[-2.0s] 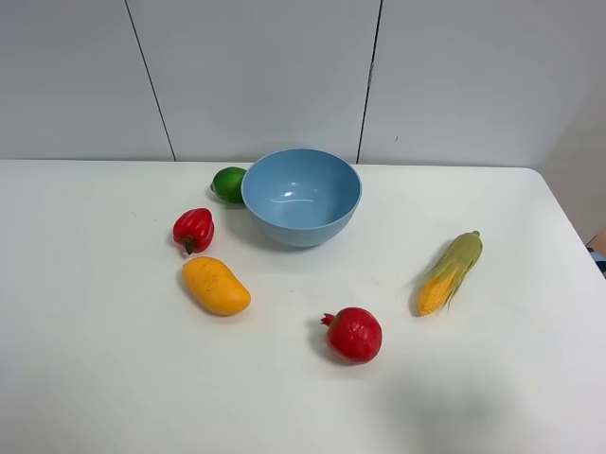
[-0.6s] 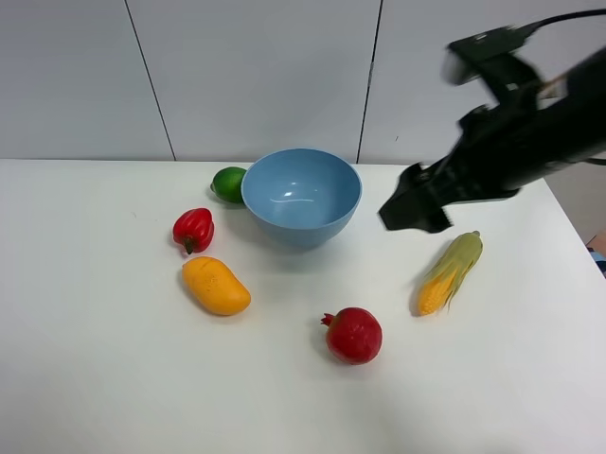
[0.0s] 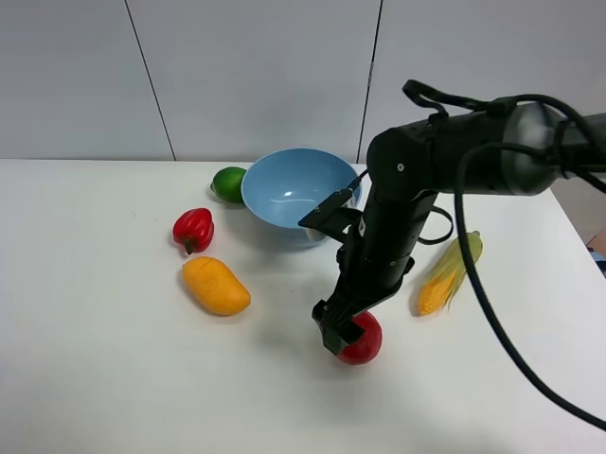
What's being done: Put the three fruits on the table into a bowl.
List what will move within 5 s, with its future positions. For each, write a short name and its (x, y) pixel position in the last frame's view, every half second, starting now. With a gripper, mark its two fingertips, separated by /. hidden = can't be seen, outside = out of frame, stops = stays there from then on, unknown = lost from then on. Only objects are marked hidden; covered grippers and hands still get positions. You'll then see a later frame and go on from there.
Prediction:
red pomegranate: (353, 335) (353, 335) (352, 335) (306, 245) (302, 187) (289, 194) (289, 202) hidden hidden hidden hidden
orange-yellow mango: (216, 286) (216, 286) (216, 286) (216, 286) (216, 286) (216, 286) (216, 286) (216, 286) (216, 286) (221, 281) (280, 207)
right gripper: (334, 352)/(362, 320) (337, 368)/(364, 320) (342, 367)/(361, 321) (288, 275)/(318, 231) (281, 208)/(314, 179) (278, 187)/(316, 169) (198, 204)/(223, 196) (176, 241)/(209, 229) (181, 281)/(231, 262) (193, 289)/(241, 273) (251, 216)/(296, 196)

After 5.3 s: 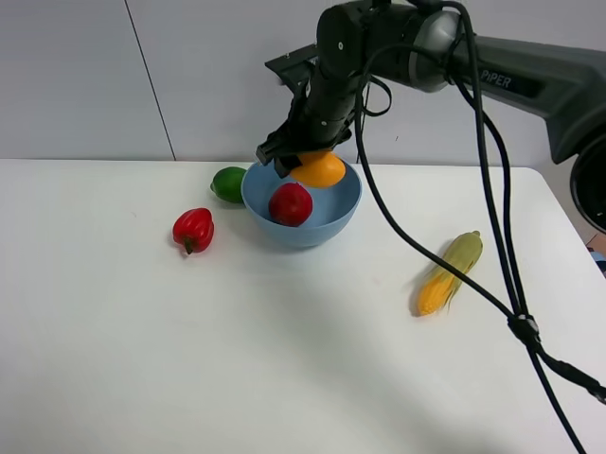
orange-yellow mango: (313, 166) (312, 213) stops

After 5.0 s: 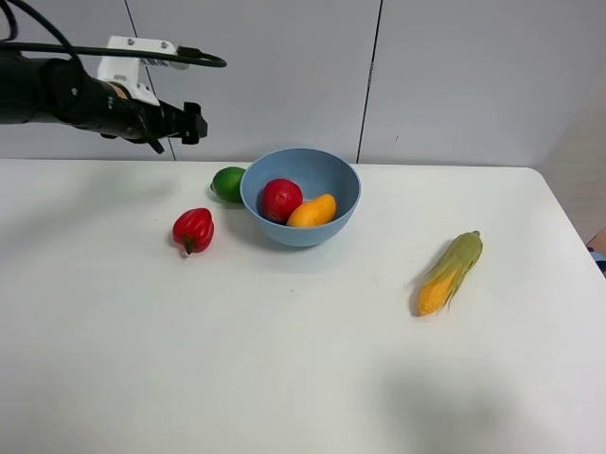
red pomegranate: (281, 201) (281, 201) (281, 201) (286, 200) (291, 199) (295, 199) (298, 198) (299, 198) (298, 199) (298, 199) (303, 196)
orange-yellow mango: (312, 213) (312, 213) (312, 213) (316, 212) (320, 211) (324, 210) (326, 212) stops
green lime: (230, 184) (230, 184) (230, 184) (231, 185) (231, 185) (232, 185) (231, 171) (229, 144) (266, 151) (305, 184) (297, 197)
blue bowl: (301, 197) (301, 197) (301, 197) (304, 196) (307, 195) (310, 195) (313, 196) stops
left gripper: (193, 140)/(196, 112) (213, 161)/(217, 135) (234, 183)/(238, 159) (237, 186)/(242, 162) (241, 189)/(246, 165) (244, 192)/(250, 168) (244, 176)/(248, 152) (242, 146)/(245, 120) (279, 154)/(284, 126) (320, 189)/(328, 161) outside

